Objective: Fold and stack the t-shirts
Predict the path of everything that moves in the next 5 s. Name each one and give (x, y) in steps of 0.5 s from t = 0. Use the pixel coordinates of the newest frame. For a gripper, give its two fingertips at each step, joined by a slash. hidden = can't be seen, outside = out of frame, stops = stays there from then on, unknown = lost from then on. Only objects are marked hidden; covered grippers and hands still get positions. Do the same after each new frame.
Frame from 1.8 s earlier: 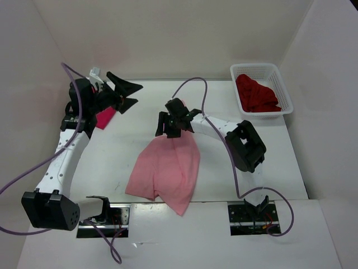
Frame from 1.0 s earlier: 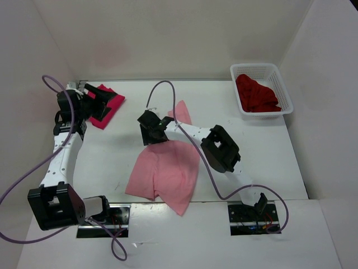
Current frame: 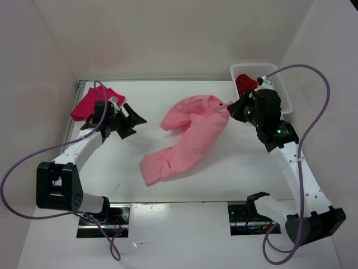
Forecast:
light pink t-shirt: (187, 136) (190, 150) (191, 153) (167, 105) (140, 102) (157, 124) (163, 130) (163, 131) (163, 131) (163, 131) (163, 127)
robot's left gripper: (136, 131)/(146, 121) (143, 157)/(156, 151) (146, 158)/(146, 158) (131, 88)/(131, 88) (94, 33)/(94, 33) (142, 86)/(142, 86) (126, 102)/(139, 93) (128, 161)/(129, 158) (125, 161)/(127, 155) (123, 164)/(126, 156) (126, 156)/(126, 156)
robot's right gripper: (227, 108)/(227, 108) (223, 131)/(223, 131) (218, 130)/(218, 130) (207, 70)/(207, 70) (215, 112)/(215, 112) (224, 138)/(224, 138) (224, 140)/(224, 140) (221, 140)/(221, 140) (219, 139)/(219, 139) (218, 139)/(218, 139) (217, 135)/(217, 135)

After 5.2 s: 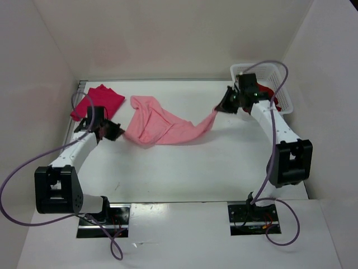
light pink t-shirt: (163, 124) (174, 111) (162, 131) (161, 132) (161, 132) (162, 135) (162, 138) stops
robot's left gripper: (123, 131)/(123, 131) (96, 107)/(96, 107) (105, 128)/(105, 128) (105, 132)/(105, 132) (107, 134)/(107, 134) (108, 132)/(108, 132) (108, 132)/(108, 132) (111, 135)/(111, 135) stops
robot's right gripper: (215, 109)/(215, 109) (214, 119)/(214, 119) (216, 149)/(217, 149) (173, 134)/(181, 135) (173, 141)/(173, 141) (174, 170)/(174, 170) (187, 154)/(187, 154) (161, 155)/(169, 153) (162, 160)/(169, 158) (165, 159)/(170, 158) (165, 163)/(168, 162)

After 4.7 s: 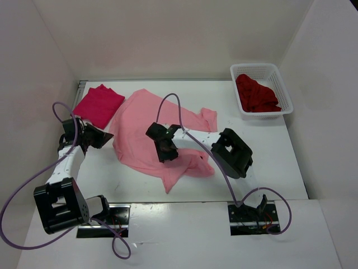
light pink t-shirt: (162, 138) (162, 138) (179, 120) (169, 90) (163, 85) (163, 88) (176, 76) (179, 113) (176, 120) (178, 124) (178, 120)
robot's left gripper: (112, 135)/(112, 135) (113, 135)/(113, 135) (110, 100)/(110, 100) (54, 43)/(54, 43) (82, 59)/(82, 59) (90, 38)/(90, 38) (92, 47)/(92, 47) (119, 125)/(119, 125) (108, 138)/(108, 138) (111, 147)/(111, 147) (115, 133)/(115, 133)
robot's right gripper: (164, 162)/(170, 160) (168, 162)/(168, 162) (193, 110)/(193, 110) (273, 40)/(273, 40) (227, 22)/(227, 22) (225, 19)/(225, 19) (243, 27)/(243, 27) (229, 132)/(229, 132) (231, 154)/(231, 154) (229, 151)/(229, 151) (224, 123)/(224, 123)

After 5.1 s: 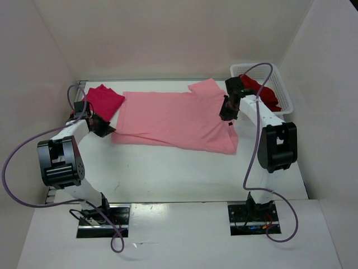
light pink t-shirt: (178, 119) (178, 117) (178, 116) (178, 116) (178, 116) (178, 116) (183, 119) (185, 121) (186, 122) (179, 125) (176, 135)
robot's left gripper: (114, 130)/(114, 130) (115, 124)/(115, 124) (119, 123)/(121, 121) (112, 126)/(115, 123) (115, 138)/(117, 136) (117, 137)/(117, 137) (112, 142)/(112, 142) (114, 148)/(118, 141) (122, 137)/(126, 132) (116, 139)/(116, 139) (109, 155)/(111, 152)
robot's right gripper: (223, 120)/(223, 120) (227, 112)/(227, 112) (230, 109)/(230, 109) (231, 109)/(231, 109) (234, 138)/(240, 142) (233, 147)/(234, 147) (238, 141)/(238, 141) (241, 148)/(241, 148) (240, 148)/(240, 148) (240, 149)/(240, 149) (238, 158)/(238, 158)

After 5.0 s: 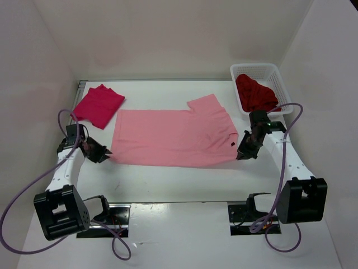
light pink t-shirt: (176, 136) (177, 137) (176, 138) (174, 141) (172, 143) stops
robot's left gripper: (109, 156)/(111, 153) (113, 142)/(115, 140) (149, 152)/(151, 151) (148, 158)/(150, 157) (139, 172)/(142, 170) (121, 117)/(122, 116) (112, 119)/(116, 115) (107, 121)/(112, 117) (108, 122)/(112, 119) (111, 122)/(113, 120) (114, 121)/(114, 121)
robot's right gripper: (237, 159)/(237, 159) (238, 146)/(239, 146) (185, 152)/(185, 152) (180, 156)/(180, 156) (181, 167)/(181, 167) (180, 137)/(180, 137) (185, 134)/(185, 134) (187, 133)/(187, 133) (187, 134)/(187, 134) (186, 121)/(190, 122) (197, 100)/(205, 103)

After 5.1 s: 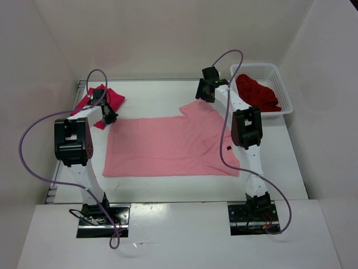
light pink t-shirt: (172, 144) (172, 144) (172, 144) (172, 144) (172, 146) (173, 153) stops
robot's left gripper: (114, 121)/(114, 121) (115, 120)/(115, 120) (116, 119)/(116, 119) (114, 113)/(114, 113) (109, 121)/(109, 121) (108, 134)/(108, 134) (107, 140)/(108, 139) (106, 132)/(108, 130) (133, 142)/(135, 141) (128, 151)/(130, 149) (126, 146)/(128, 144)
robot's right gripper: (198, 99)/(206, 101) (201, 95)/(207, 97) (204, 97)/(204, 97) (211, 103)/(211, 103) (223, 112)/(223, 112) (230, 142)/(230, 142) (234, 154)/(235, 154) (226, 146)/(226, 146) (203, 137)/(208, 138) (201, 141)/(203, 141) (196, 152)/(196, 152)

